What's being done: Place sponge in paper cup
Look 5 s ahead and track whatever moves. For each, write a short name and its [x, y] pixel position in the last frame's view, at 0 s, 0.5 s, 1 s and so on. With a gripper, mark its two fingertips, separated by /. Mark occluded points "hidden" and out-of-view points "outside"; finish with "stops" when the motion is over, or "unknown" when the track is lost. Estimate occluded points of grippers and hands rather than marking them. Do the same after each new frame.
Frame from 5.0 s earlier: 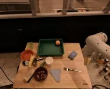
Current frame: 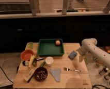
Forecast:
robot's right gripper: [80, 62]/[76, 52] [80, 62]/[76, 52] [80, 62]/[76, 53] [79, 63]/[75, 53] [79, 63]/[74, 54] [78, 63]/[73, 54] [78, 63]/[73, 54] [79, 63]/[73, 54] [79, 62]/[73, 53] [77, 61]/[71, 52] [76, 60]/[70, 52]

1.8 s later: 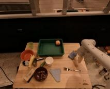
blue sponge: [73, 55] [73, 55] [72, 55] [73, 55] [73, 56] [73, 56] [73, 56] [72, 55] [71, 55] [70, 55] [68, 55]
robot's right gripper: [79, 63]/[74, 53] [78, 63]/[73, 54] [78, 63]/[73, 54] [78, 63]/[73, 54] [79, 62]/[73, 53] [77, 61]/[71, 52] [76, 60]/[70, 52] [75, 59]/[71, 54] [74, 56]/[73, 55] [75, 54]/[74, 54] [74, 54]/[73, 54]

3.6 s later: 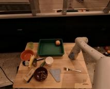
blue sponge: [72, 55] [71, 55] [69, 55] [68, 55] [67, 55] [65, 55] [64, 55] [63, 55] [61, 55] [60, 54] [59, 55]
robot's right gripper: [74, 58]/[71, 54] [74, 55]/[74, 55] [75, 54]/[74, 54] [74, 54]/[73, 54] [72, 54]/[72, 54] [69, 54]/[69, 53] [66, 53]/[65, 53] [63, 53]/[62, 52] [61, 53]/[60, 53] [60, 53]/[59, 53] [58, 54]/[57, 54]

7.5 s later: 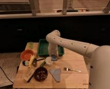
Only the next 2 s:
robot's right gripper: [53, 57]/[52, 57] [52, 58]/[51, 58] [52, 58]/[51, 58] [51, 58]/[51, 58] [52, 58]/[50, 58]

